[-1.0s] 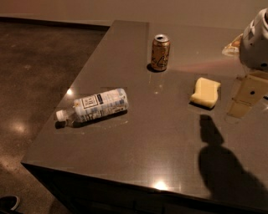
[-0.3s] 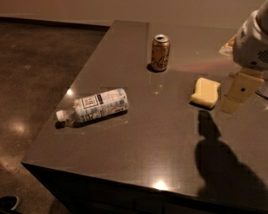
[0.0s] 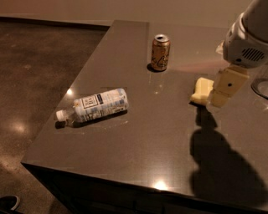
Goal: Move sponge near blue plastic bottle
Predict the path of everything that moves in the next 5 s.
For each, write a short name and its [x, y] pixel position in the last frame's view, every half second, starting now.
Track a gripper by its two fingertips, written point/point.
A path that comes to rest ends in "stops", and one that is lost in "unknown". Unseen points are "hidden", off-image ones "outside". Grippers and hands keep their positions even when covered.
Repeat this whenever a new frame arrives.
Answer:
yellow sponge: [206, 93] [206, 93] [206, 93] [206, 93] [206, 93] [206, 92] [206, 91] [195, 90] [182, 91] [169, 97] [157, 104]
robot gripper: [213, 110]/[217, 51] [205, 105]/[215, 56] [201, 103]/[214, 62] [201, 104]/[214, 69] [203, 106]/[213, 75] [205, 106]/[212, 79] [206, 104]/[210, 83] [197, 101]/[200, 83] [185, 101]/[188, 84] [173, 108]/[175, 90] [161, 116]/[163, 96]

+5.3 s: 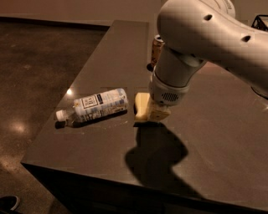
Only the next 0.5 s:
yellow sponge: [148, 108] [141, 113]
robot gripper: [153, 121]/[155, 100] [146, 127]/[147, 104]

